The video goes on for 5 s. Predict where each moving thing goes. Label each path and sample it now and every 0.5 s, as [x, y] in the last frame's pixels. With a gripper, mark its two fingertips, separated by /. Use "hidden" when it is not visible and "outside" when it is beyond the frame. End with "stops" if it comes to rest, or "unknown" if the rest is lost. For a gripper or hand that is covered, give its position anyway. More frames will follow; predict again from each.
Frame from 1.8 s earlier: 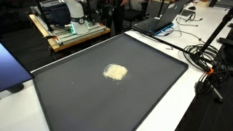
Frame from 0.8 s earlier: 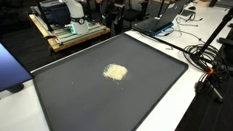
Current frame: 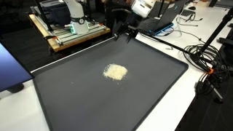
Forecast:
gripper: [115, 41]/[126, 43] [122, 44]/[132, 48] [126, 47]/[136, 51] [124, 51]/[136, 52] [119, 58]/[131, 55] [115, 64]/[128, 57] [111, 70]/[123, 60] [108, 74]/[119, 63] [103, 70]/[114, 59] [101, 61]/[113, 52] [100, 55]/[111, 47]

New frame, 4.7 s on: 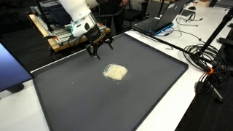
gripper: [100, 59]/[112, 51] [99, 54]/[111, 46] [99, 52]/[111, 46] [101, 51]/[113, 47] [102, 52]/[113, 48] [100, 56]/[110, 51] [106, 57]/[115, 52] [111, 56]/[118, 51] [113, 49]/[119, 44] [117, 40]/[124, 37] [123, 42]/[130, 39]

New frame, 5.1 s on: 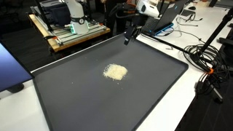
gripper: [126, 44]/[132, 42] [124, 56]/[131, 52] [121, 64]/[128, 58] [117, 71]/[125, 64] [115, 74]/[123, 67] [114, 75]/[121, 68] [116, 75]/[121, 69] [119, 72]/[120, 70] [119, 71]/[119, 71] [118, 72]/[119, 71] [117, 74]/[121, 68]

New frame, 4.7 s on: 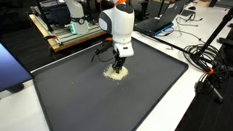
gripper: [117, 73]/[120, 70] [117, 73]/[122, 66] [118, 62]/[125, 55] [121, 55]/[128, 50] [124, 58]/[130, 56] [126, 65]/[132, 62] [126, 69]/[132, 65] [117, 74]/[126, 67] [112, 77]/[124, 68] [109, 82]/[121, 72] [108, 82]/[119, 71]

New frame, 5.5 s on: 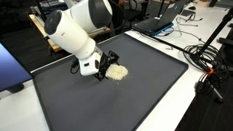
gripper: [107, 78]/[117, 66] [107, 77]/[115, 65] [106, 78]/[114, 65] [105, 79]/[113, 66] [103, 79]/[109, 66] [103, 72]/[110, 59] [102, 67]/[110, 54] [100, 67]/[108, 56] [96, 66]/[104, 56] [96, 66]/[106, 56] [98, 65]/[107, 56]

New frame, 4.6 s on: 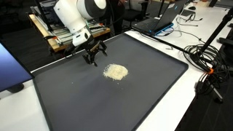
gripper: [97, 66]/[106, 57] [98, 65]/[107, 56] [96, 65]/[106, 56] [92, 65]/[102, 57] [92, 65]/[102, 56] [96, 63]/[105, 55] [103, 62]/[111, 53] [102, 64]/[111, 56] [108, 62]/[117, 55] [107, 63]/[118, 59] [109, 59]/[119, 56]

